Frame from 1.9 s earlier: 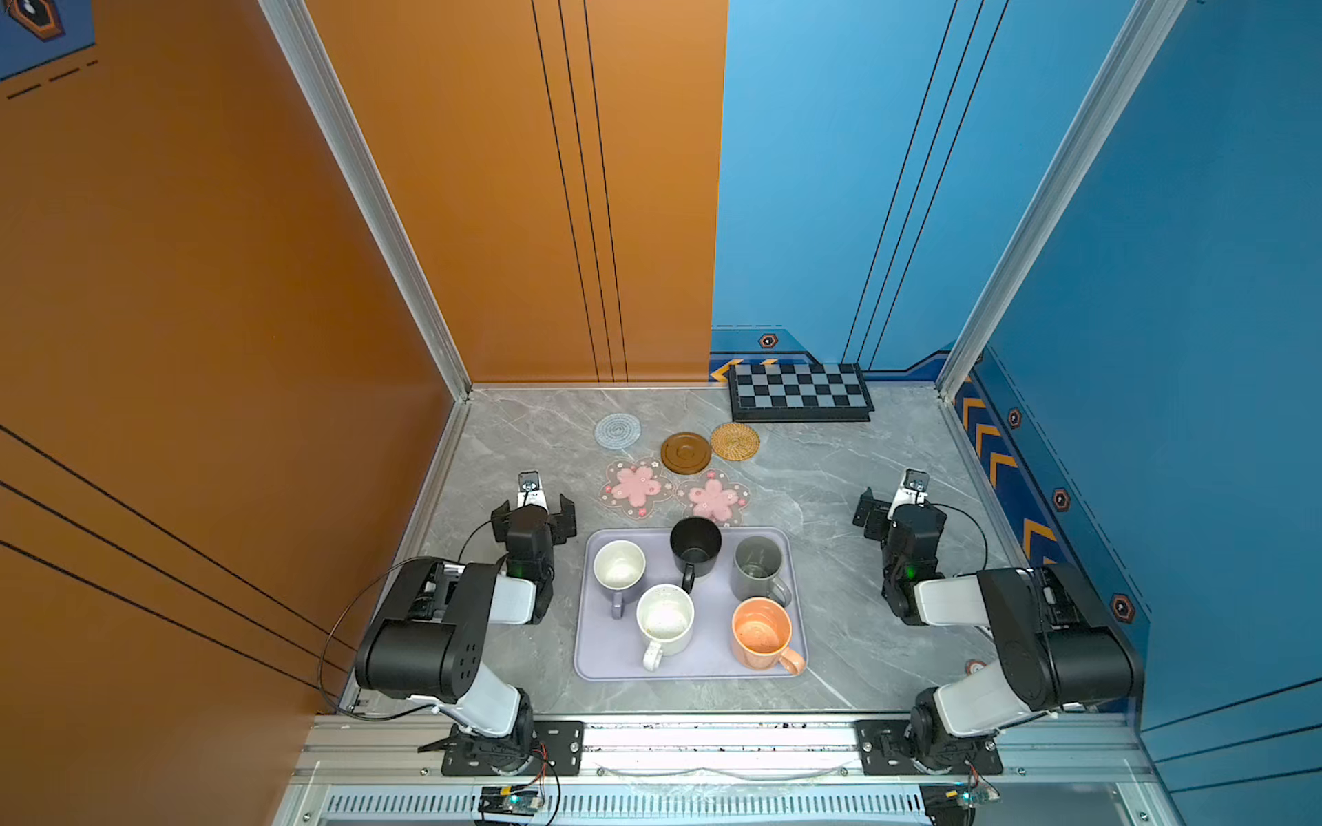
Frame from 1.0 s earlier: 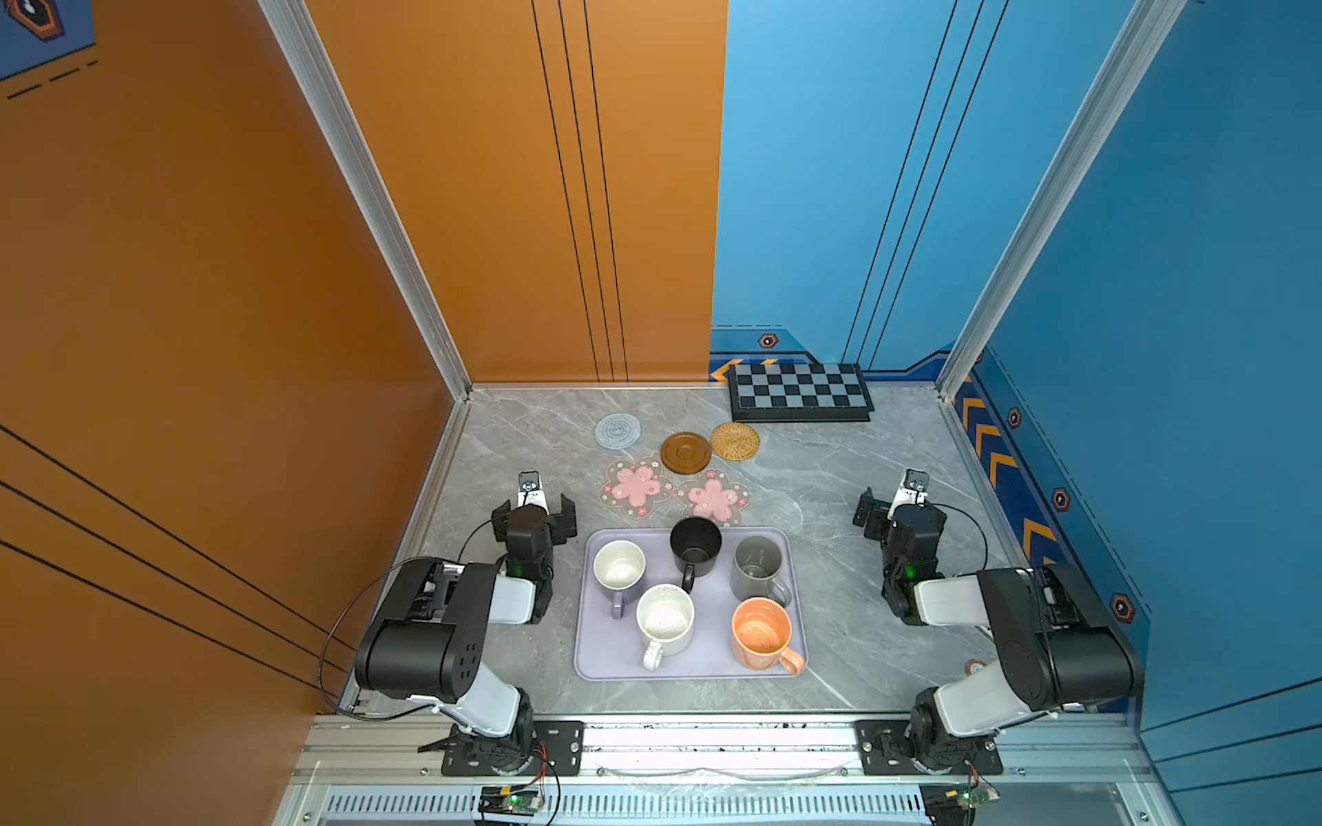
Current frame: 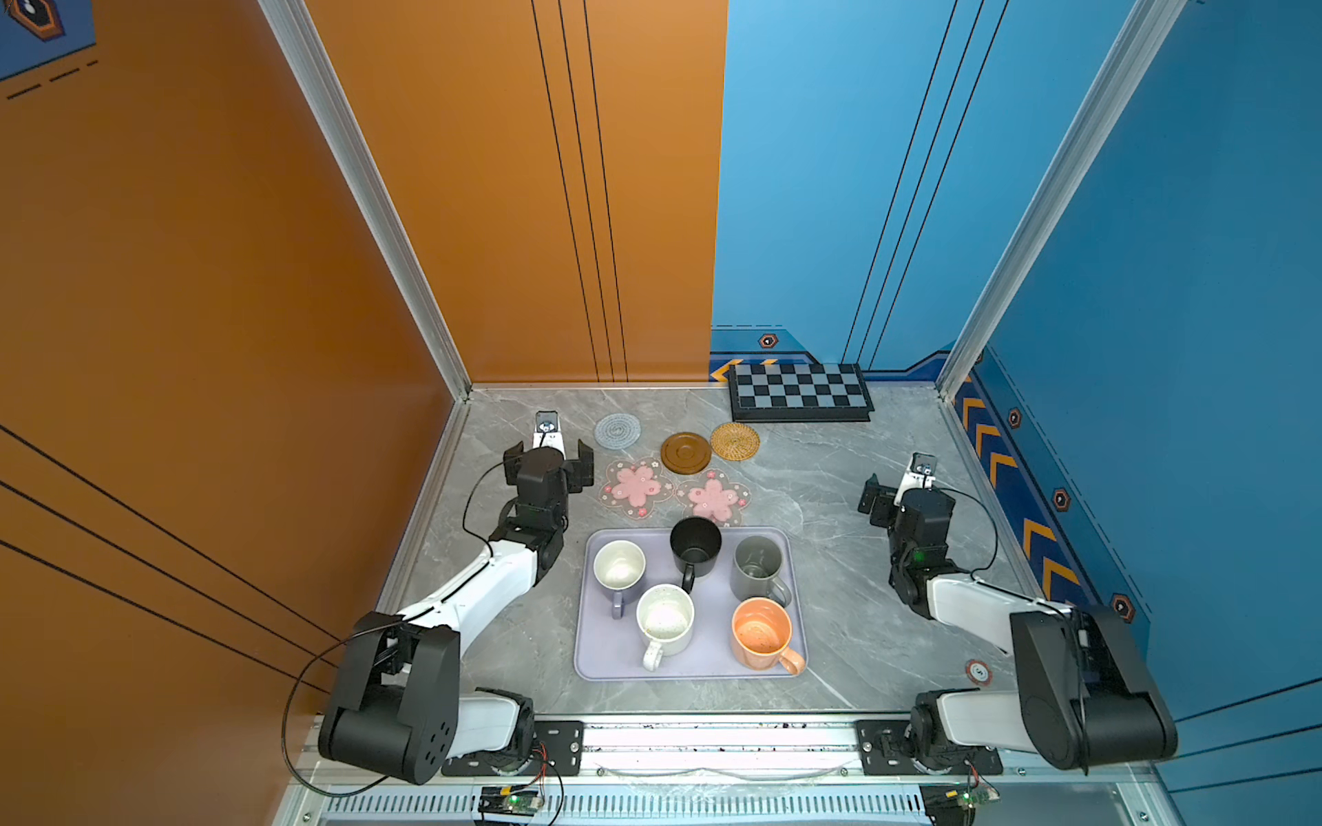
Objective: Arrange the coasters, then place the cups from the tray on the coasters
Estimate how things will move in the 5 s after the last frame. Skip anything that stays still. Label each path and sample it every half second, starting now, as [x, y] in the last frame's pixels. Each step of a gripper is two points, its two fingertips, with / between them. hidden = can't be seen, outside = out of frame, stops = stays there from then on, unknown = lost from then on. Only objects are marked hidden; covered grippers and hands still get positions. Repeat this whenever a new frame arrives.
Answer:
pink flower-shaped coaster: [634, 487] [634, 487] [634, 489] [632, 493] [621, 496] [605, 502] [599, 506] [596, 506] [580, 503] [565, 501] [554, 499]
robot's left gripper: [524, 444]/[577, 442] [585, 421]/[634, 422] [621, 462]/[666, 465] [629, 475]/[669, 476] [623, 476]/[661, 474] [588, 481]/[623, 476] [600, 477]/[639, 479] [601, 513]/[638, 517] [575, 511]/[607, 509] [563, 510]/[594, 507] [550, 511]/[582, 504]
robot's right gripper: [875, 476]/[929, 486] [874, 447]/[931, 454] [844, 475]/[898, 478] [828, 484]/[881, 485] [818, 487]/[871, 488] [804, 497]/[856, 495] [799, 502]/[853, 499] [811, 513]/[865, 512] [815, 518]/[870, 519] stops

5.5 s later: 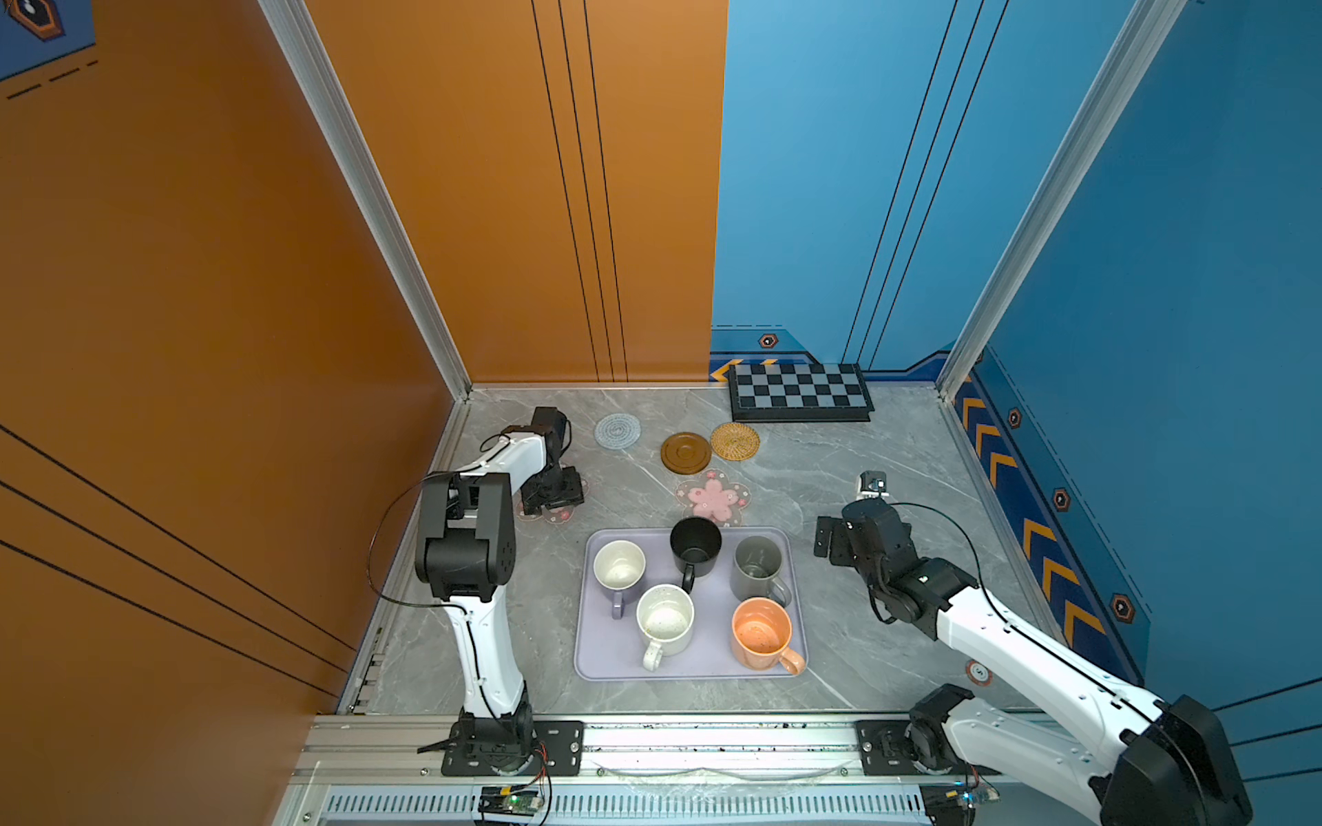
robot's left gripper: [542, 511]/[574, 504] [537, 508]/[569, 501] [543, 505]/[576, 498] [542, 507]/[574, 503] [541, 502]/[573, 497] [539, 494]/[574, 489] [551, 493]/[588, 487] [563, 489]/[600, 482] [573, 492]/[608, 483] stops
robot's right gripper: [822, 522]/[877, 526] [822, 521]/[877, 526] [822, 525]/[877, 530] [823, 529]/[878, 534] [822, 531]/[876, 536] [819, 529]/[874, 534] [772, 494]/[824, 488] [708, 486]/[753, 472] [683, 494]/[725, 478] [676, 503]/[717, 484] [674, 518]/[711, 494]

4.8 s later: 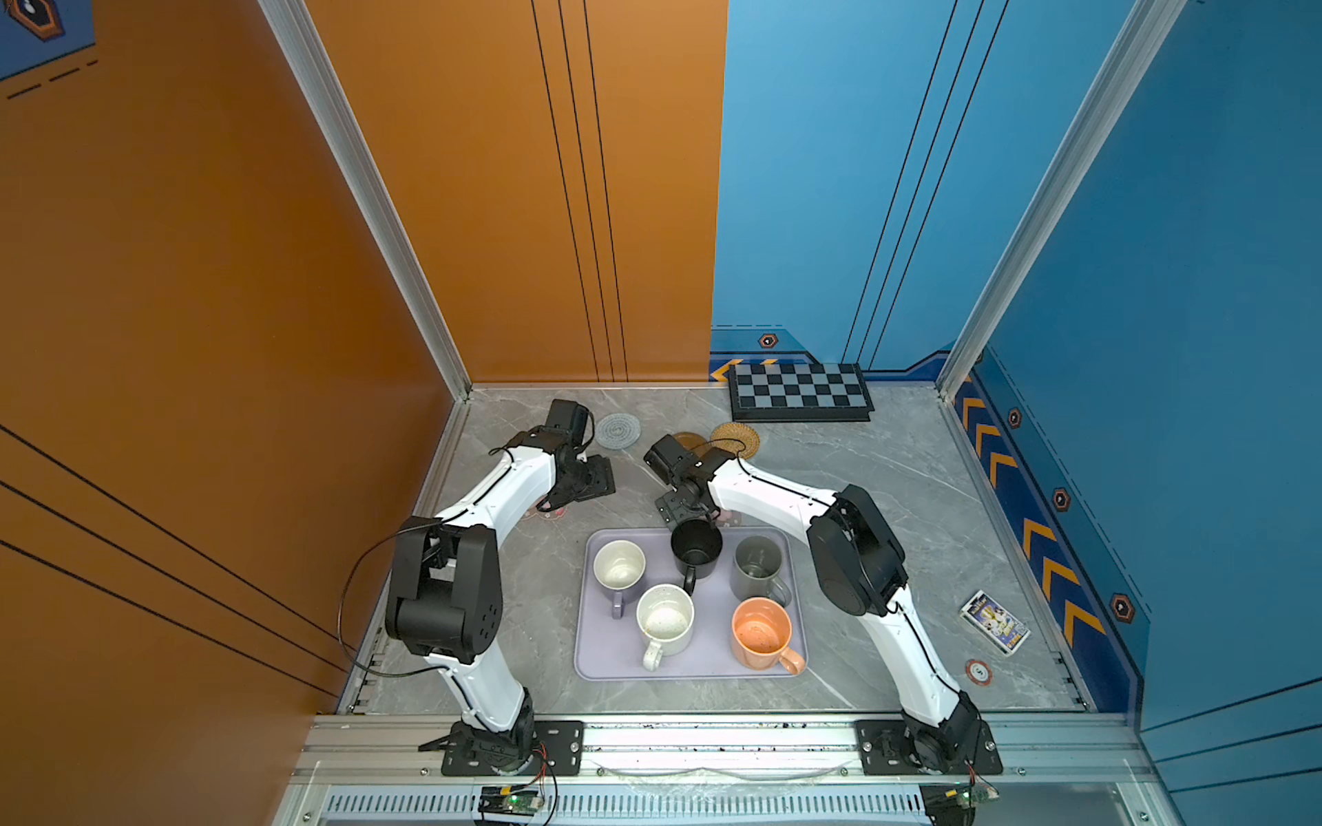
pink flower-shaped coaster: [715, 498] [721, 499] [728, 499] [735, 497] [738, 495] [739, 494] [740, 495] [756, 501] stops
robot's right gripper: [675, 515]/[713, 492] [681, 515]/[719, 491] [703, 502]/[742, 485] [709, 505]/[749, 490] [701, 479]/[742, 467] [706, 475]/[746, 465] [709, 471]/[749, 465] [742, 474]/[782, 473] [744, 471]/[786, 469] [725, 496]/[767, 488] [725, 505]/[766, 497]

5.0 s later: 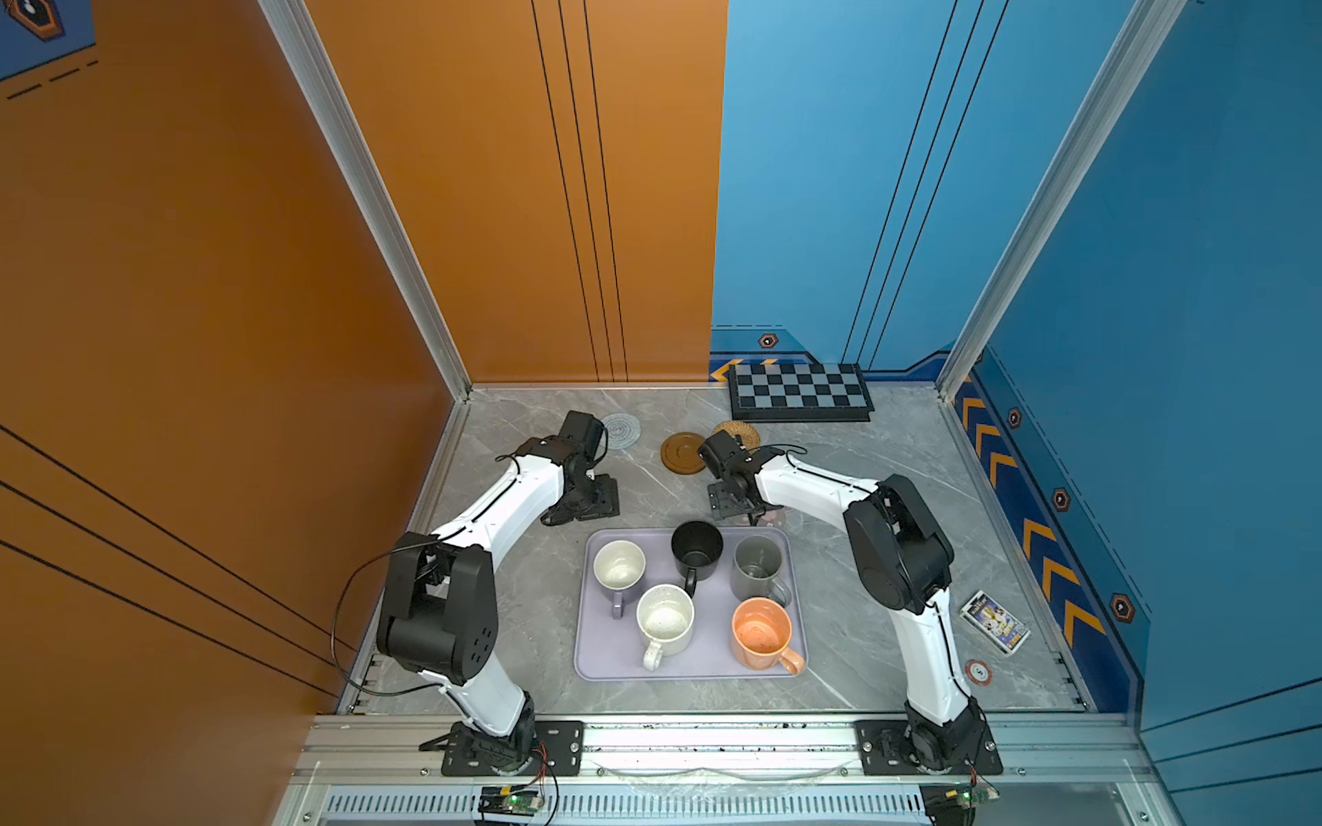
pink flower-shaped coaster: [762, 504] [773, 500] [795, 496] [806, 494] [804, 491] [811, 491] [823, 491] stops
robot's right gripper: [725, 505]/[766, 497] [745, 500]/[787, 497] [777, 505]/[820, 505] [782, 506]/[824, 506] [768, 492]/[809, 492] [775, 487]/[815, 489] [794, 490]/[836, 494] [811, 495]/[853, 501] [811, 499]/[853, 505] [806, 494]/[847, 500] [803, 490]/[844, 495]

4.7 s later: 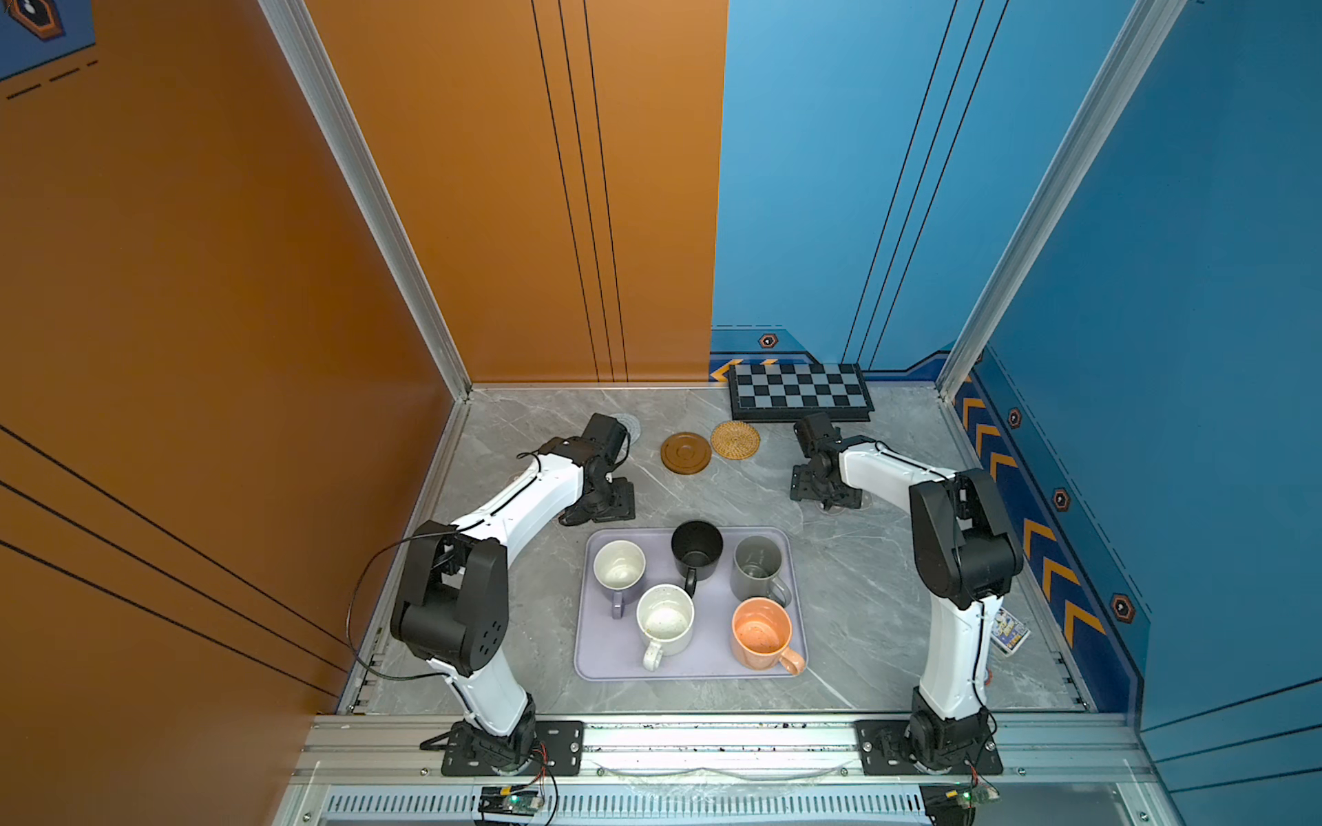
pale blue round coaster: [618, 430] [618, 430] [618, 430] hidden hidden hidden [618, 430] [616, 434] [611, 451] [614, 471] [618, 482]
robot's left gripper: [590, 518]/[628, 513] [589, 516]/[627, 512] [589, 509]/[626, 505] [600, 473]/[627, 472] [608, 448]/[627, 447] [617, 431]/[620, 431] [618, 429]/[620, 428] [617, 434]/[621, 433] [613, 452]/[615, 452] [620, 475]/[623, 475] [620, 484]/[623, 483]
robot's right gripper: [804, 492]/[845, 497] [803, 486]/[843, 490] [808, 486]/[849, 491] [814, 488]/[860, 493] [827, 499]/[875, 506] [813, 494]/[861, 499] [796, 488]/[842, 490] [790, 484]/[837, 484] [803, 484]/[852, 485] [808, 493]/[857, 497] [816, 498]/[866, 503]

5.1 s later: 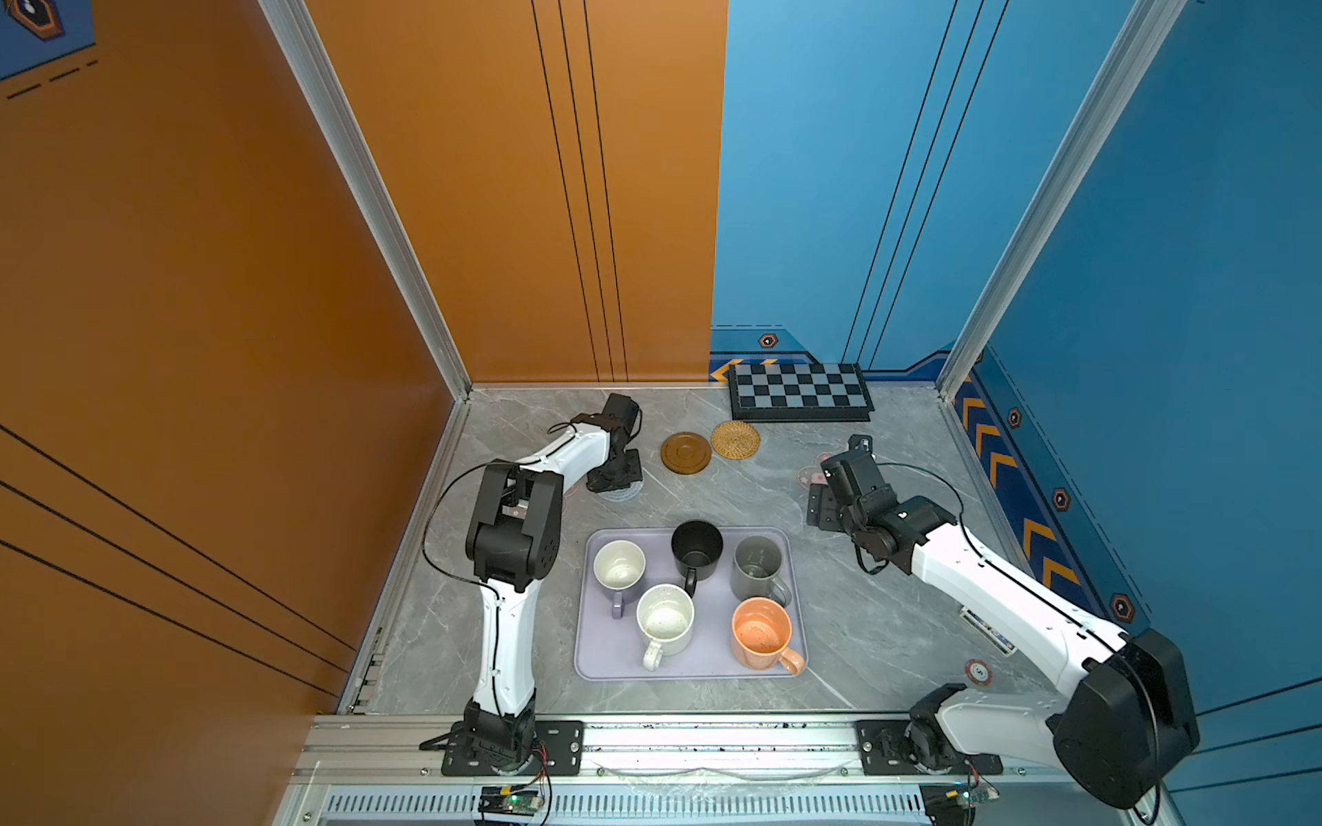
tan woven round coaster: [735, 442] [735, 442] [735, 442] [735, 442] [735, 442] [735, 442] [735, 442] [738, 445] [746, 456] [759, 472] [759, 485]
robot's left gripper: [621, 486]/[624, 485] [622, 491]/[625, 491] [619, 481]/[624, 480] [608, 471]/[612, 470] [588, 485]/[593, 484] [570, 495]/[574, 493] stops
robot's right gripper: [817, 498]/[867, 503] [818, 501]/[867, 507] [815, 503]/[864, 508] [790, 476]/[830, 479] [751, 461]/[768, 461] [736, 451]/[742, 451] [737, 433]/[743, 434] [733, 436]/[739, 438] [745, 451]/[750, 452] [762, 468]/[767, 469] [759, 481]/[764, 482]

